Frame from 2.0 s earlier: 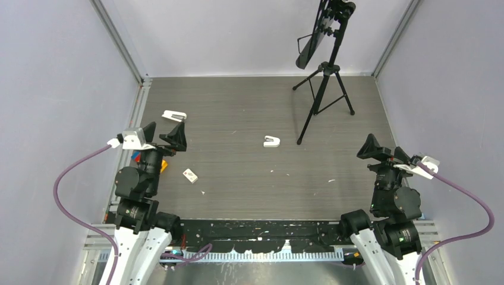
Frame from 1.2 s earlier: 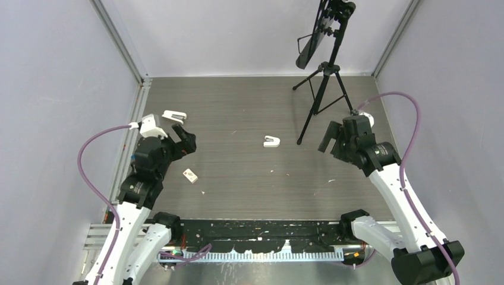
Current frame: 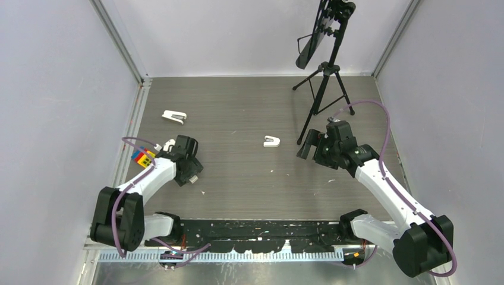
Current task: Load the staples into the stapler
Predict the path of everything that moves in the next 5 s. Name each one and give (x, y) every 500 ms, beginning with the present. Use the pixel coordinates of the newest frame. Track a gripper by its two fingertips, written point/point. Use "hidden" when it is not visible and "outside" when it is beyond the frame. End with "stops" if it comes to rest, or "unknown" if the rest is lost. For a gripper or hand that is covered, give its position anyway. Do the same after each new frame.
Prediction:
small white staple box: (191, 177) (198, 173) hidden hidden hidden (265, 178) (265, 178) (265, 178) (263, 178) (255, 180) (254, 180)
robot's left gripper: (187, 180)/(198, 171) (195, 175)/(202, 171) (248, 170)/(255, 173) (255, 174)/(266, 184) (252, 177)/(266, 185) (246, 188)/(258, 185) (258, 185)/(267, 180) (249, 183)/(258, 177) (229, 183)/(238, 177) (222, 186)/(231, 178) (219, 186)/(229, 180)
robot's right gripper: (298, 155)/(319, 162) (298, 158)/(318, 164) (296, 162)/(316, 167) (293, 163)/(312, 169) (289, 163)/(307, 169) (277, 165)/(294, 171) (273, 160)/(294, 162) (268, 164)/(289, 165) (254, 172)/(274, 175) (243, 180)/(262, 182) (254, 184)/(267, 168)

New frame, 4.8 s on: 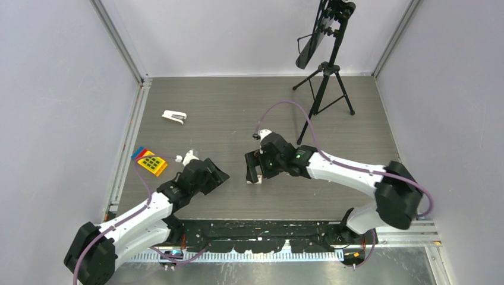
small white staple box: (254, 180) (254, 180) hidden hidden (254, 180) (254, 180) (255, 180) (256, 180) (257, 180) (264, 182) (266, 182)
robot's left gripper: (218, 183)/(227, 176) (224, 187)/(234, 180) (233, 183)/(241, 177) (237, 181)/(243, 176) (242, 179)/(246, 176) (245, 178)/(247, 176) (248, 178)/(249, 177) (249, 178)/(252, 175) (252, 178)/(254, 175) (258, 177)/(259, 175) (259, 182)/(260, 179)
robot's right gripper: (248, 179)/(266, 171) (264, 191)/(269, 175) (259, 190)/(261, 173) (257, 188)/(257, 175) (255, 184)/(255, 177) (255, 184)/(255, 178) (256, 185)/(256, 178) (256, 185)/(257, 178) (257, 185)/(258, 178) (256, 186)/(256, 178) (254, 187)/(255, 175)

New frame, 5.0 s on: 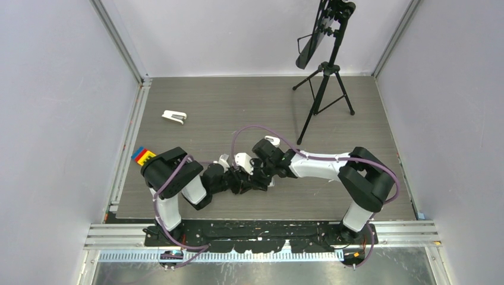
robot's right gripper: (254, 187)/(255, 175) (256, 182)/(259, 168) (267, 184)/(269, 170) (268, 186)/(270, 174) (267, 186)/(268, 178) (266, 186)/(267, 179) (266, 186)/(267, 179) (267, 186)/(268, 179) (268, 186)/(269, 180) (268, 187)/(269, 179) (261, 186)/(263, 174)

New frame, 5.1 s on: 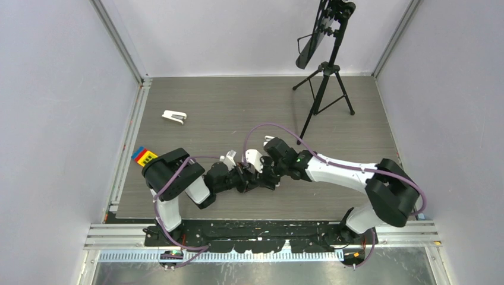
small white staple box: (271, 182) (265, 182) (262, 182) stops
robot's left gripper: (265, 180)/(265, 180) (255, 181)/(256, 180) (253, 180)/(253, 179) (253, 180)/(253, 180) (251, 180)/(251, 180) (248, 180)/(248, 179) (247, 180)/(247, 179) (245, 182)/(249, 176) (238, 169)/(249, 160) (199, 141)/(221, 133) (174, 131)/(190, 117)
robot's right gripper: (261, 185)/(263, 173) (266, 185)/(267, 172) (267, 186)/(268, 174) (266, 185)/(267, 176) (267, 183)/(268, 177) (270, 183)/(270, 176) (272, 183)/(273, 176) (273, 185)/(274, 172) (267, 164)/(274, 148) (286, 142)/(307, 129) (300, 142)/(323, 135)

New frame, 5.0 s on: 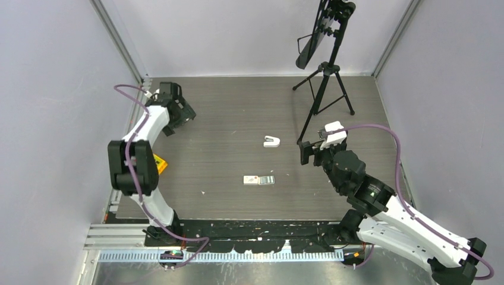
white stapler: hidden hidden (176, 115) (194, 120) (212, 126) (231, 131) (235, 140) (238, 150) (242, 160) (243, 165) (243, 165)
robot's left gripper: (175, 132)/(191, 119) (169, 122)/(182, 107) (171, 118)/(179, 109) (185, 124)/(190, 118) (214, 128)/(219, 122) (230, 131)/(234, 126) (233, 133)/(237, 127) (221, 138)/(236, 129) (184, 140)/(208, 140) (182, 145)/(206, 154) (213, 151)/(228, 166)
robot's right gripper: (300, 143)/(323, 135) (298, 143)/(322, 135) (296, 145)/(318, 136) (279, 149)/(298, 139) (250, 142)/(268, 135) (235, 139)/(251, 134) (236, 139)/(242, 137) (242, 149)/(247, 145) (250, 164)/(251, 158) (249, 168)/(250, 160) (259, 156)/(271, 137)

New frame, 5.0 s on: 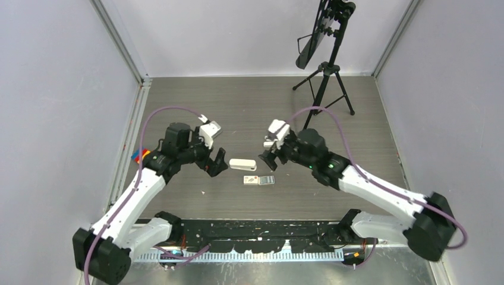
white stapler: (243, 165) (243, 165) (243, 165) (243, 163) (244, 161) (245, 158) (249, 162) (250, 168) (250, 168) (251, 164) (252, 158)
robot's left gripper: (213, 151)/(228, 166) (233, 153)/(240, 173) (248, 154)/(249, 173) (252, 160)/(251, 175) (254, 164)/(253, 170) (256, 154)/(256, 161) (256, 159)/(256, 167) (258, 164)/(258, 172) (259, 165)/(258, 172) (256, 158)/(256, 166) (238, 144)/(240, 151)
robot's right gripper: (260, 156)/(272, 137) (282, 158)/(301, 145) (285, 158)/(305, 147) (284, 159)/(303, 147) (284, 159)/(303, 147) (272, 175)/(286, 158) (264, 182)/(273, 161) (255, 176)/(260, 158) (254, 173)/(256, 165) (256, 168)/(258, 160) (265, 161)/(268, 154)

